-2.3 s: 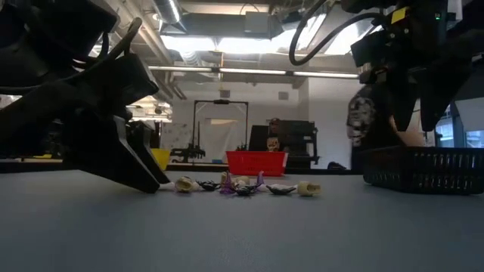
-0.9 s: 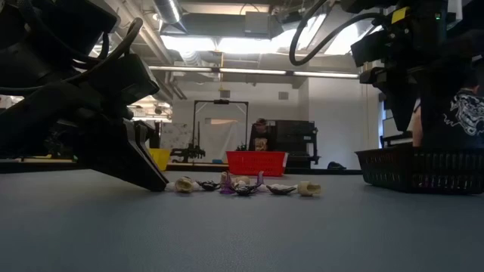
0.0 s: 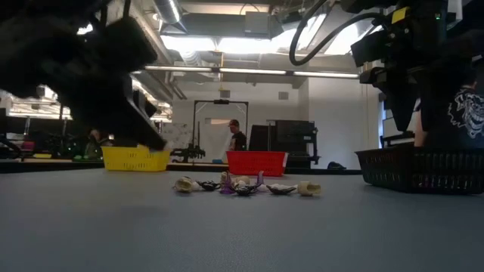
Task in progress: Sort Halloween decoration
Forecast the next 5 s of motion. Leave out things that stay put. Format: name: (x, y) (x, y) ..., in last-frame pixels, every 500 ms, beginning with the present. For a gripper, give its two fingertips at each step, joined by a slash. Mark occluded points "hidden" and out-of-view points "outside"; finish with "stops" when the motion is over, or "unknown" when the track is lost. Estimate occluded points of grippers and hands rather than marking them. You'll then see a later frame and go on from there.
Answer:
small white ghost decoration: (166, 146) (141, 99) hidden hidden hidden hidden hidden hidden hidden hidden hidden
robot's left gripper: (163, 143)/(162, 142) (128, 89)/(127, 88) outside outside outside outside outside outside (126, 23)/(123, 3) (161, 55)/(156, 41) (199, 62)/(192, 52)

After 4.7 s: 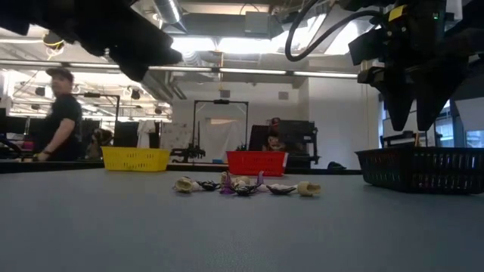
small beige skull: (184, 184) (184, 184) (184, 184) (184, 184) (186, 185) (190, 186) (191, 186) (193, 185) (196, 184) (200, 182) (180, 148)
small white ghost decoration: (193, 186) (193, 186) (193, 186) (193, 186) (212, 185) (260, 182) (270, 181) stops
robot's left gripper: (180, 57)/(173, 46) (221, 64)/(215, 56) (199, 146)/(190, 149) (197, 152)/(188, 157) (195, 162)/(186, 168) (190, 188)/(181, 195) (191, 188)/(183, 194) (189, 189)/(186, 192) (192, 186)/(189, 189) (201, 179)/(199, 180) (235, 94)/(235, 92)

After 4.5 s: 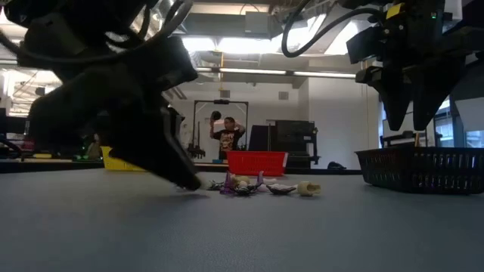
small beige skull: (200, 182) (180, 148) (161, 115) (146, 88) hidden (112, 151) (119, 168) (124, 169) (129, 171) stops
robot's left gripper: (201, 179)/(199, 180) (235, 94)/(235, 92) (174, 70)/(175, 69) (139, 104)/(142, 104) (127, 127)/(130, 128) (119, 135)/(123, 136) (118, 133)/(126, 135) (133, 138)/(140, 136) (138, 139)/(145, 132) (132, 146)/(141, 142) (136, 166)/(145, 165)
robot's right gripper: (418, 131)/(396, 131) (418, 131)/(396, 131) (418, 130)/(395, 131) (417, 130)/(394, 130) (413, 130)/(391, 130) (413, 130)/(391, 130) (409, 129)/(386, 129) (403, 129)/(380, 129) stops

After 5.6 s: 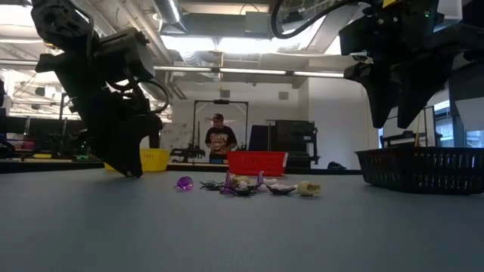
small beige skull: (132, 172) (134, 172) (143, 159) (149, 145) (147, 126) (136, 131) (130, 144) hidden hidden hidden hidden
robot's left gripper: (130, 176)/(137, 176) (132, 176)/(135, 176) (133, 175)/(135, 174) (157, 136)/(160, 135) (147, 125)/(150, 125) (136, 132)/(138, 132) (128, 135)/(135, 136) (141, 138)/(149, 137) (164, 132)/(170, 128) (179, 117)/(183, 111) (178, 114)/(182, 107)
robot's right gripper: (401, 128)/(378, 128) (401, 128)/(378, 128) (401, 128)/(378, 128) (401, 128)/(378, 128) (400, 128)/(377, 128) (400, 128)/(377, 128) (399, 128)/(377, 128) (367, 117)/(344, 116) (314, 90)/(295, 89) (291, 135)/(279, 133) (280, 165)/(270, 160)

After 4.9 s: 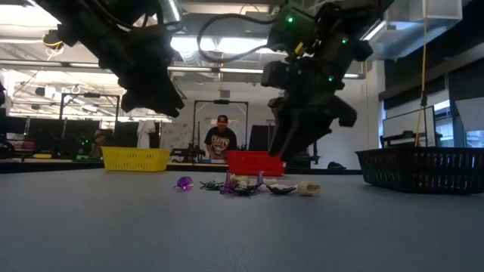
small white ghost decoration: (270, 181) (270, 181) (270, 181) (270, 181) (270, 181) (268, 179) (259, 167) (221, 128) (201, 100) (195, 91) (194, 90)
robot's left gripper: (178, 114)/(182, 107) (178, 113)/(182, 106) (179, 113)/(183, 106) (179, 113)/(183, 106) (179, 113)/(183, 106) (179, 113)/(183, 106) (179, 111)/(180, 106) (191, 95)/(191, 87) (196, 91)/(196, 84) stops
robot's right gripper: (281, 161)/(271, 156) (281, 181)/(270, 174) (280, 186)/(269, 179) (280, 186)/(271, 181) (276, 184)/(274, 183) (275, 184)/(274, 183) (268, 172)/(267, 171) (224, 127)/(224, 127) (204, 98)/(204, 98) (200, 93)/(200, 93) (200, 93)/(200, 93)

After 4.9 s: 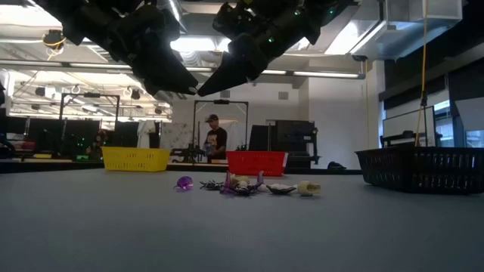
robot's left gripper: (195, 91)/(196, 84) (194, 92)/(194, 89) (194, 90)/(194, 90) (194, 90)/(194, 90) (193, 87)/(193, 86) (80, 101)/(80, 101) outside outside outside outside (104, 53)/(108, 36)
robot's right gripper: (200, 93)/(200, 93) (200, 93)/(200, 93) (200, 93)/(200, 93) (200, 93)/(200, 93) (202, 94)/(202, 95) (212, 99)/(212, 105) (216, 97)/(215, 105) (223, 96)/(219, 103) (223, 96)/(219, 104) (226, 99)/(222, 106) (281, 133)/(274, 138)

